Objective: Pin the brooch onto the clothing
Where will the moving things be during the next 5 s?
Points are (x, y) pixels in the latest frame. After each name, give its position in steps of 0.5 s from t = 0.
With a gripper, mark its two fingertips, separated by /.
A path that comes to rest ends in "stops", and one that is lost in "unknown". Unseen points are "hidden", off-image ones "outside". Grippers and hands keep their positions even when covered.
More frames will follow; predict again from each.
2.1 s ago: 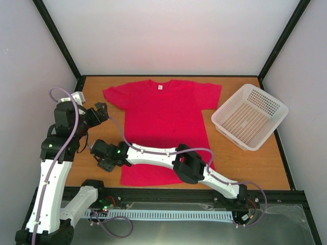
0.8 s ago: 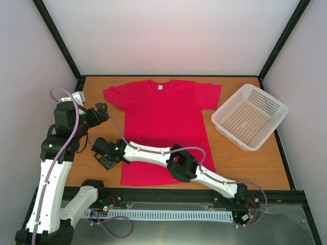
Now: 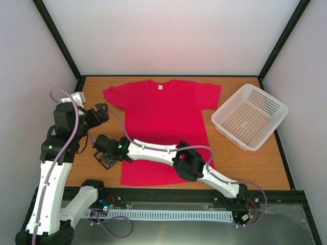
robot's right gripper: (109, 155)/(109, 154) (108, 155)/(113, 151) (107, 158)/(114, 154) (107, 159)/(113, 155) (109, 157)/(114, 155) (109, 157)/(112, 155) (107, 160)/(110, 158) (108, 155)/(116, 147) (107, 167)/(119, 152) (101, 166)/(111, 152) (103, 167)/(111, 154)

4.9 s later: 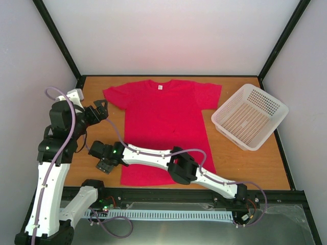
robot's left gripper: (86, 108)/(106, 101) (87, 108)/(106, 101) (87, 108)/(106, 101) (87, 108)/(106, 101) (87, 108)/(106, 101) (87, 108)/(106, 101) (112, 116)/(126, 110) (149, 126)/(155, 122) (157, 128)/(160, 126) (157, 127)/(158, 126) (157, 126)/(157, 126)
robot's right gripper: (103, 167)/(111, 154) (104, 165)/(111, 154) (104, 167)/(112, 154) (106, 165)/(111, 156) (106, 163)/(111, 157) (108, 157)/(113, 150) (157, 138)/(162, 134) (158, 132)/(162, 127) stops

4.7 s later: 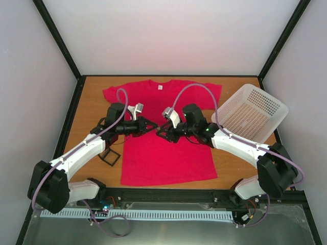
round brooch: (158, 129) (160, 126) (160, 127) (159, 129) (155, 138) (153, 138) (160, 131) (163, 132) (163, 133) (160, 128) (153, 119)
robot's left gripper: (157, 126)/(158, 126) (155, 127)/(158, 125) (158, 129)/(160, 127) (157, 127)/(157, 127) (153, 137)/(153, 137) (151, 137)/(152, 137) (145, 129)/(151, 118) (156, 123)/(158, 129) (160, 130)/(160, 133) (160, 127)/(160, 127) (151, 118)/(151, 119)
robot's right gripper: (157, 133)/(160, 128) (158, 131)/(162, 126) (158, 132)/(162, 127) (162, 133)/(172, 119) (160, 145)/(162, 132) (155, 138)/(155, 135) (164, 130)/(164, 129) (165, 134)/(165, 134) (163, 135)/(163, 135) (164, 133)/(165, 128) (157, 125)/(159, 119)

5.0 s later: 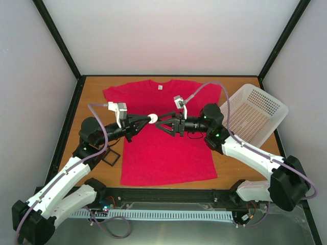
round brooch: (153, 118) (152, 117) (150, 116) (150, 116) (150, 118) (148, 116) (142, 107) (148, 112) (151, 118) stops
robot's left gripper: (150, 117)/(150, 118) (149, 117)/(149, 117) (148, 116)/(148, 116) (148, 116)/(148, 116) (148, 117)/(148, 117) (145, 115)/(146, 115) (136, 105)/(136, 105) (147, 111)/(148, 111) (149, 117)/(149, 117) (149, 116)/(149, 117) (148, 113)/(149, 117)
robot's right gripper: (155, 124)/(156, 119) (151, 118)/(152, 115) (151, 117)/(151, 114) (150, 117)/(150, 115) (150, 119)/(149, 116) (164, 126)/(173, 114) (168, 126)/(183, 118) (157, 127)/(159, 114) (156, 122)/(156, 117) (154, 119)/(154, 118) (153, 118)/(153, 118)

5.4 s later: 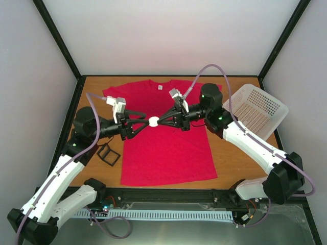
round brooch: (154, 121) (155, 125) (149, 113) (127, 94) (118, 89) (117, 88) (117, 88) (124, 91) (134, 95) (136, 97) hidden
robot's left gripper: (146, 115)/(149, 122) (151, 122)/(151, 125) (146, 113)/(146, 114) (122, 97)/(122, 97) (113, 87)/(113, 87) (116, 89)/(116, 89) (114, 89)/(115, 89) (123, 90)/(123, 90) (134, 94)/(134, 94) (135, 96)/(135, 96) (138, 101)/(138, 101)
robot's right gripper: (158, 121)/(158, 121) (159, 125)/(159, 125) (156, 119)/(157, 112) (149, 100)/(158, 92) (145, 96)/(155, 89) (145, 102)/(154, 97) (148, 103)/(150, 102) (147, 103)/(147, 102) (145, 104)/(145, 104) (145, 103)/(145, 103) (146, 102)/(146, 102)

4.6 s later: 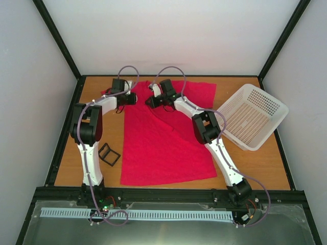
robot's left gripper: (135, 98)/(135, 98) (139, 101)/(139, 101) (140, 100)/(140, 100) (141, 100)/(141, 100) (142, 100)/(143, 100) (143, 100)/(143, 100) (145, 100)/(145, 100) (145, 100)/(146, 100) (146, 97)/(146, 97) (145, 94)/(145, 94) (145, 94)/(146, 94)

